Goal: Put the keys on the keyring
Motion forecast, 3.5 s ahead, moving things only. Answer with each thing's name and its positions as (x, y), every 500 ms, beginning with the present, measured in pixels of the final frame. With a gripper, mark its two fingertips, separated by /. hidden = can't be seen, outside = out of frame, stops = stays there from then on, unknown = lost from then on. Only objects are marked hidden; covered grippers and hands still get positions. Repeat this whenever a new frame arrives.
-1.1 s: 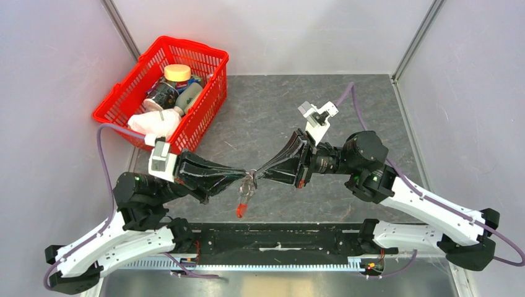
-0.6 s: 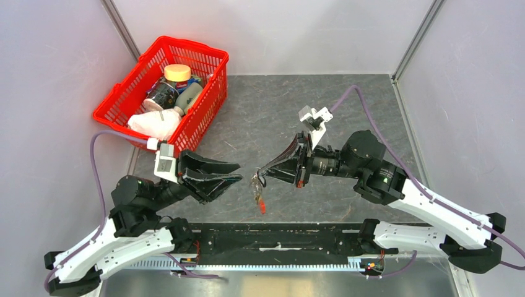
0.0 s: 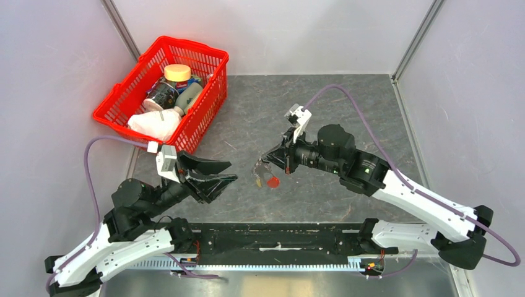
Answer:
metal keyring with red handle: (267, 174) (269, 173) (272, 171) (276, 171) (282, 173) stops
key with yellow tag: (258, 180) (266, 170) (272, 161) (282, 162) (297, 172) (307, 178) stops
key with black tag: (266, 162) (272, 163) (278, 165) (281, 164) (283, 159) stops
robot's left gripper: (233, 163)/(238, 174) (235, 165)/(240, 175) (235, 164)/(240, 174) (237, 164)/(243, 173) (237, 163)/(243, 173) (236, 162)/(243, 172) (231, 157)/(244, 171) (229, 150)/(243, 164)
robot's right gripper: (263, 154)/(263, 154) (277, 157)/(277, 157) (281, 162)/(281, 162) (279, 156)/(279, 156) (283, 161)/(283, 161) (276, 141)/(289, 142) (283, 132)/(303, 132) (299, 117)/(321, 116)

